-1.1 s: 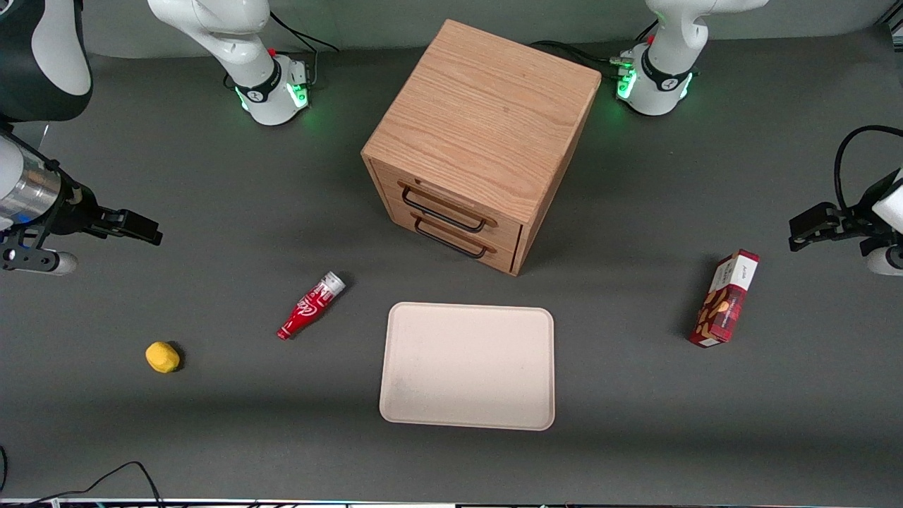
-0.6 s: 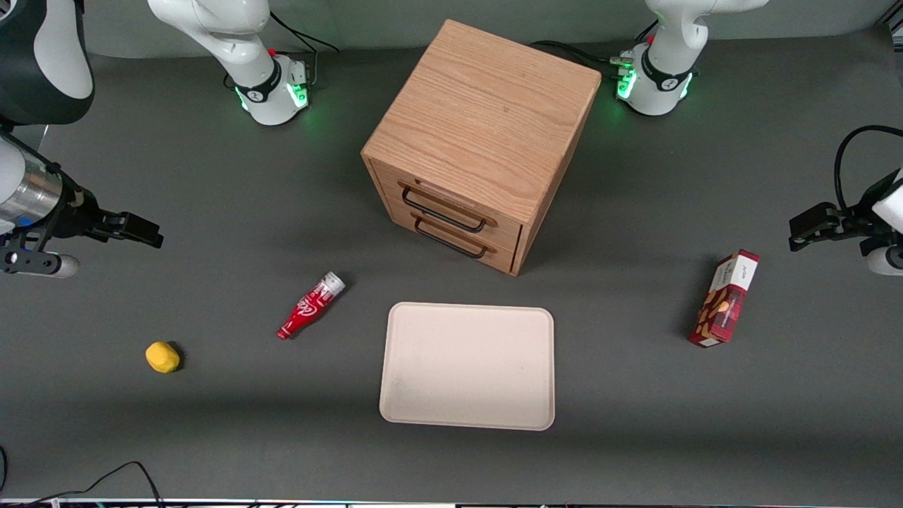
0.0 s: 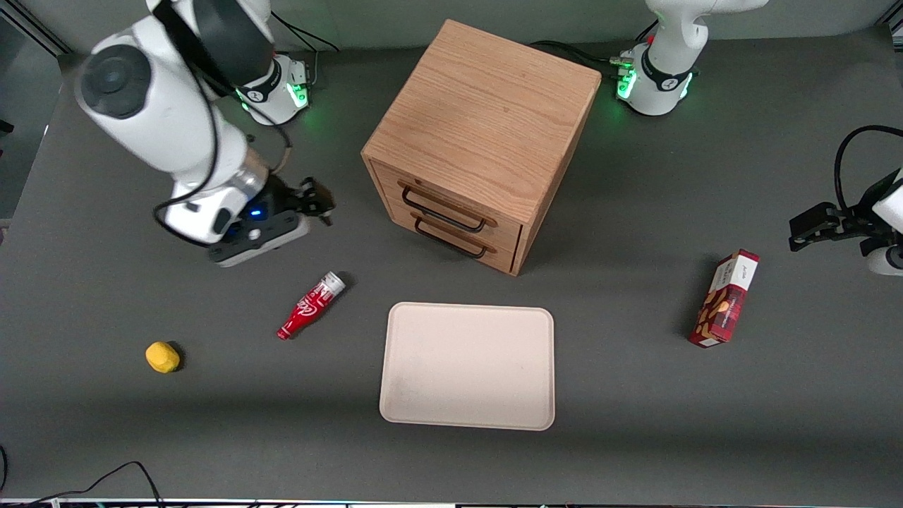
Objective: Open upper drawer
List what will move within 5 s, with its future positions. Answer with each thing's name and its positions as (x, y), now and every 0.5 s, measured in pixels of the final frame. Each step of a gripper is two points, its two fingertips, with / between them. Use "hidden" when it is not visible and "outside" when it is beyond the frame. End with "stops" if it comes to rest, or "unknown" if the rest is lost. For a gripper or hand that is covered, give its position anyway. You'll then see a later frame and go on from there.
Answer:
wooden upper drawer with black handle: (477, 147) (477, 147) (477, 147) (476, 148) (476, 149) (475, 151) (471, 157) (464, 172) (455, 188) (440, 216) (428, 240)
gripper: (281, 243)/(329, 222) (397, 207)/(435, 174) (407, 231)/(439, 194) (415, 246)/(445, 210) (412, 257)/(442, 222) (411, 263)/(440, 228) (406, 260)/(436, 225) (400, 271)/(428, 235) (387, 290)/(415, 253) (356, 318)/(388, 282) (312, 350)/(346, 311)

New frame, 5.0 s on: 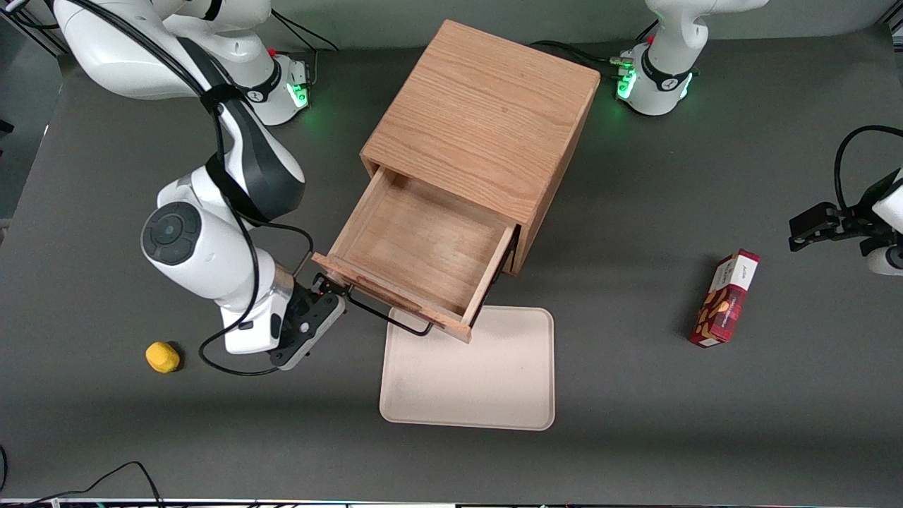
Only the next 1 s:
gripper: (309, 351)/(344, 312) (242, 362)/(286, 324) (105, 317)/(161, 295)

